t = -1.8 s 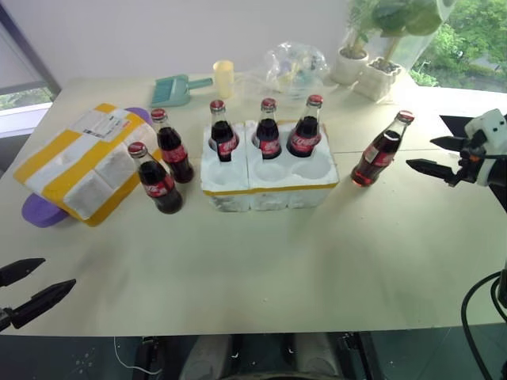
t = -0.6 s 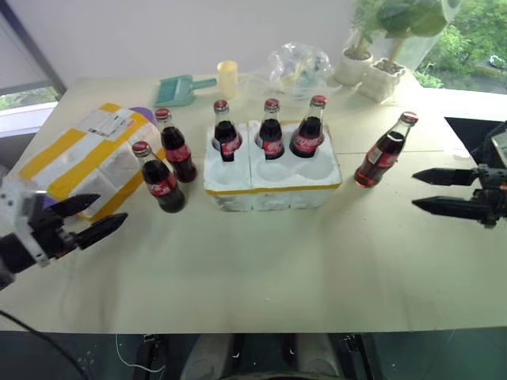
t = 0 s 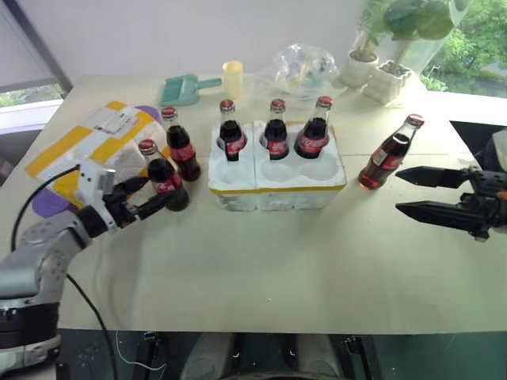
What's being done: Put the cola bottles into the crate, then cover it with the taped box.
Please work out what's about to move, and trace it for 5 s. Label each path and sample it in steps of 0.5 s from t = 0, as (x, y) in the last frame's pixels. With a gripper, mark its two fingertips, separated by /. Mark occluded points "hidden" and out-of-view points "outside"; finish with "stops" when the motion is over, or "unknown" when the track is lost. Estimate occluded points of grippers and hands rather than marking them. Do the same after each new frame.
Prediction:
glass cola bottle: (165, 179) (165, 179) (197, 146) (243, 121) (261, 129) (280, 136) (290, 148) (290, 159) (294, 159) (289, 158) (285, 157)
glass cola bottle: (181, 147) (181, 147) (185, 145) (188, 143) (188, 143) (188, 143) (188, 143) hidden (194, 142) (190, 142) (194, 136)
glass cola bottle: (388, 155) (388, 155) (393, 157) (395, 158) (395, 158) (395, 158) (395, 158) (399, 159) (402, 160) (398, 158) (395, 156)
white foam box with yellow tape: (98, 160) (97, 160) (102, 156) (105, 154) (105, 154) (105, 154) (104, 154) (108, 152) (112, 151) (108, 152) (103, 154)
left gripper: (149, 178)/(177, 192) (157, 170)/(182, 185) (192, 137)/(212, 159) (238, 112)/(255, 136) (258, 120)/(273, 143) (277, 128)/(291, 151) (269, 135)/(282, 161) (200, 136)/(220, 160) (147, 129)/(179, 141) (169, 133)/(200, 144) (191, 132)/(218, 143)
right gripper: (395, 174)/(395, 206) (387, 168)/(386, 198) (384, 170)/(379, 198) (381, 171)/(374, 199) (382, 172)/(374, 200) (382, 172)/(374, 202) (376, 171)/(369, 201) (362, 164)/(357, 196) (356, 157)/(353, 192) stops

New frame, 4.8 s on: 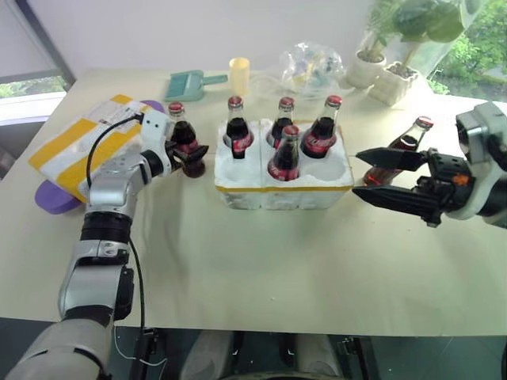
glass cola bottle: (186, 142) (207, 129) (227, 116) (230, 127) (229, 146) (230, 158) stops
glass cola bottle: (395, 157) (395, 156) (394, 155) (390, 153) (390, 153) (389, 153) (388, 154) (387, 154) (367, 133) (345, 123) (338, 139)
white foam box with yellow tape: (104, 154) (101, 154) (97, 154) (93, 156) stops
left gripper: (181, 136)/(208, 146) (208, 125)/(232, 139) (234, 113)/(255, 131) (237, 123)/(256, 145) (235, 138)/(250, 163) (226, 147)/(239, 176) (209, 152)/(226, 181) (192, 156)/(212, 186) (203, 160)/(221, 195) (212, 163)/(227, 202) (210, 161)/(227, 199)
right gripper: (355, 155)/(352, 189) (359, 156)/(353, 188) (363, 157)/(355, 187) (369, 154)/(359, 182) (374, 153)/(360, 178) (381, 154)/(358, 173) (384, 150)/(359, 164) (387, 146)/(360, 154) (357, 130)/(334, 140) (329, 122)/(307, 135) (323, 139)/(303, 151)

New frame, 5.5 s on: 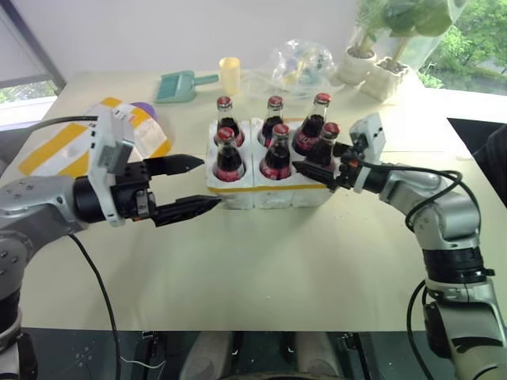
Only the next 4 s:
white foam box with yellow tape: (93, 158) (90, 159) (97, 156) (98, 155) (94, 149) (104, 116) (232, 49) (276, 95) (284, 121)
left gripper: (204, 162)/(222, 199) (101, 182)/(137, 207) (41, 212)/(63, 229) (54, 200)/(69, 219) (55, 189)/(62, 199) (49, 148)/(55, 159) (129, 68)/(135, 85) (177, 90)/(176, 107) (176, 118)/(178, 146)
right gripper: (318, 142)/(292, 163) (371, 111)/(361, 139) (351, 130)/(355, 167) (350, 130)/(360, 174) (355, 133)/(361, 179) (360, 140)/(364, 182) (362, 147)/(360, 184) (364, 145)/(358, 180) (363, 147)/(355, 180)

